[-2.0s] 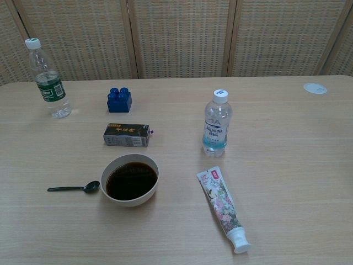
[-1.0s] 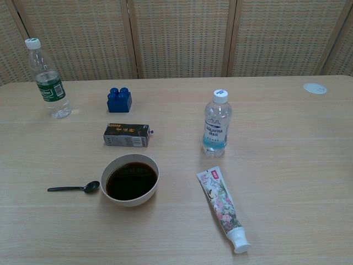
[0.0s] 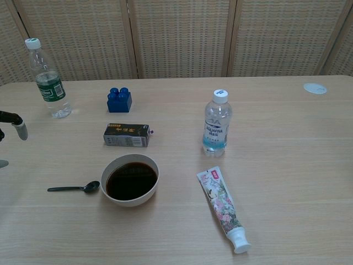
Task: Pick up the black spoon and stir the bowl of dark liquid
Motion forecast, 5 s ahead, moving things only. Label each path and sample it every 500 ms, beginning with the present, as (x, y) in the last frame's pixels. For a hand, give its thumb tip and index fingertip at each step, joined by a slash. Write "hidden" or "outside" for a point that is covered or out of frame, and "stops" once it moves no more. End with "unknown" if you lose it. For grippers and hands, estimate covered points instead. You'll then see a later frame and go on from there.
black spoon: (76, 188) (76, 188) (76, 188) (76, 188) (76, 188) (76, 190) (72, 190) (66, 184) (61, 146) (88, 127) (115, 152)
robot hand: (8, 163)/(24, 139) (27, 175)/(38, 159) (43, 183)/(50, 172) (54, 190)/(59, 180) (57, 193)/(62, 185) (59, 192)/(61, 187) (56, 190)/(58, 186) (50, 182)/(52, 178) (44, 142)/(47, 138) (74, 113)/(78, 109) (111, 131)/(115, 128)

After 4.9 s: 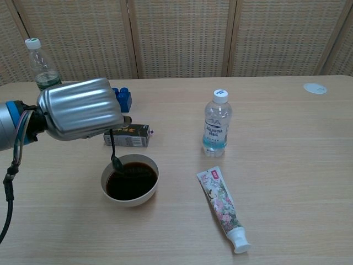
black spoon: (114, 150) (122, 163) (130, 161) (130, 158) (132, 172) (141, 162) (129, 168) (142, 172) (140, 158) (124, 162) (117, 164)
robot hand: (109, 128)/(113, 124) (120, 145)/(124, 141) (129, 144)/(133, 141) (127, 142)/(132, 138) (131, 153)/(135, 150) (139, 145)/(143, 141) (127, 150)/(131, 146) (141, 154)/(145, 150) (137, 142)/(142, 139) (121, 145)/(125, 141) (113, 146)/(119, 141)

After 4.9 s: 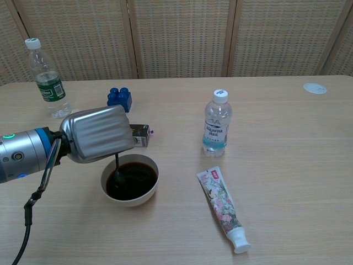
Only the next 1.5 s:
robot hand: (114, 146)/(118, 142) (108, 145)/(123, 139) (98, 144)/(125, 136) (65, 127)/(95, 99)

